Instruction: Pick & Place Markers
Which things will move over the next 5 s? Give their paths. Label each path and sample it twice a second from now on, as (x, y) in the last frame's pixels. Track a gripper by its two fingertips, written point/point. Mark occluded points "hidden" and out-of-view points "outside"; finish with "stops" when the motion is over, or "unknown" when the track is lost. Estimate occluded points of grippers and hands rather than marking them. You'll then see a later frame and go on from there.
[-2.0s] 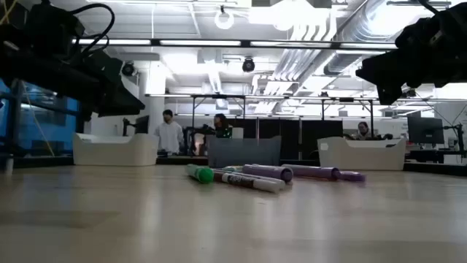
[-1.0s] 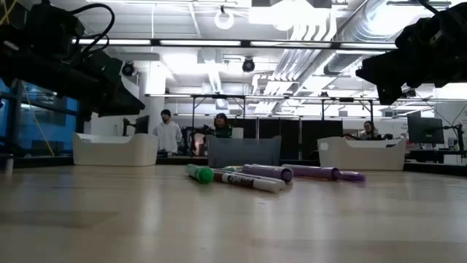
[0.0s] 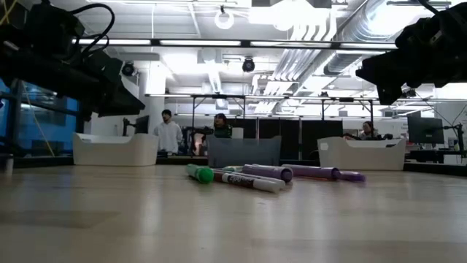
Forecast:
robot's right gripper: (362, 63)/(357, 70) (362, 63)/(357, 70) (362, 63)/(357, 70) (362, 63)/(357, 70) (362, 63)/(357, 70) (362, 63)/(357, 70) (362, 63)/(357, 70) (362, 63)/(357, 70) (358, 64)/(354, 71) (349, 69)/(347, 75) (332, 94)/(336, 98)

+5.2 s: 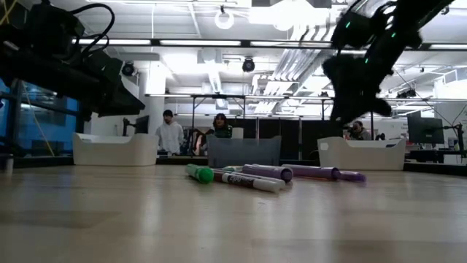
robot's right gripper: (330, 124)/(335, 128) (343, 168)/(350, 170) (346, 154)/(352, 157) (361, 131)/(348, 131) (334, 129)/(335, 131) (342, 134)/(349, 138) (352, 171)/(368, 173) (333, 158)/(352, 163) (333, 161)/(353, 164) (339, 176)/(360, 177) (349, 184)/(369, 183)

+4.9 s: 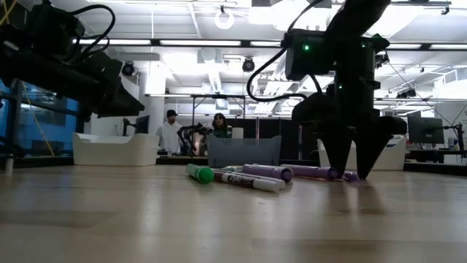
slim purple highlighter: (339, 175) (344, 175) (350, 175) (355, 175) (356, 174) (354, 169) (344, 141) (342, 115) (339, 105) (340, 110) (342, 123)
robot's right gripper: (348, 184)/(368, 183) (362, 186)/(384, 184) (368, 187)/(384, 185) (373, 187)/(380, 185) (374, 187)/(377, 186) (371, 179)/(372, 179) (355, 145)/(356, 145) (347, 116)/(348, 116) (340, 110)/(342, 110) (344, 110)/(346, 110) (344, 129)/(346, 128)

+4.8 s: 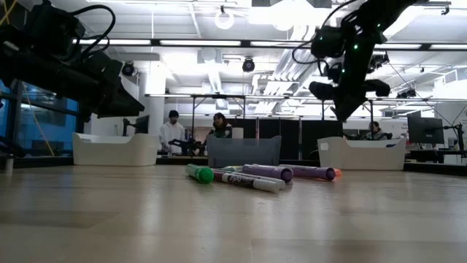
slim purple highlighter: (339, 115) (348, 137) (350, 141) hidden hidden hidden hidden hidden hidden hidden hidden
robot's right gripper: (340, 120)/(342, 120) (351, 142)/(353, 142) (351, 147)/(354, 146) (350, 147)/(356, 146) (349, 146)/(355, 145) (341, 130)/(347, 130) (315, 120)/(319, 121) (313, 112)/(310, 113) (328, 147)/(322, 146) (331, 158)/(323, 157) (329, 158)/(318, 155)

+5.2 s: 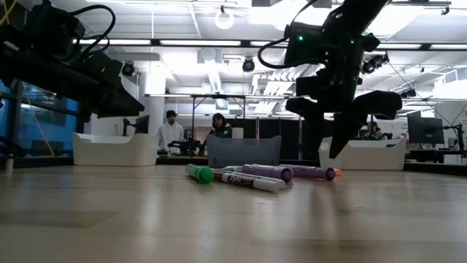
orange highlighter: (320, 173) (320, 173) (320, 173) (320, 173) (323, 173) (327, 173) (332, 161) (338, 143) (343, 124) stops
robot's right gripper: (330, 158)/(315, 155) (329, 161)/(313, 158) (335, 180)/(318, 177) (340, 181)/(331, 181) (340, 182)/(336, 181) (337, 182)/(336, 182) (335, 167)/(334, 167) (341, 143)/(342, 143) (341, 126)/(342, 126) (334, 120)/(336, 120) (341, 120)/(343, 119)

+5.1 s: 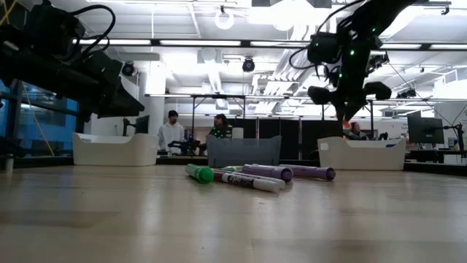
orange highlighter: (345, 123) (346, 137) (347, 141) hidden hidden hidden hidden hidden hidden hidden hidden
robot's right gripper: (340, 124)/(343, 123) (345, 137)/(347, 136) (344, 142)/(349, 141) (343, 144)/(349, 142) (339, 139)/(346, 138) (325, 130)/(331, 130) (307, 127)/(312, 129) (303, 123)/(308, 126) (295, 144)/(304, 148) (295, 149)/(308, 153) (303, 172)/(315, 174)

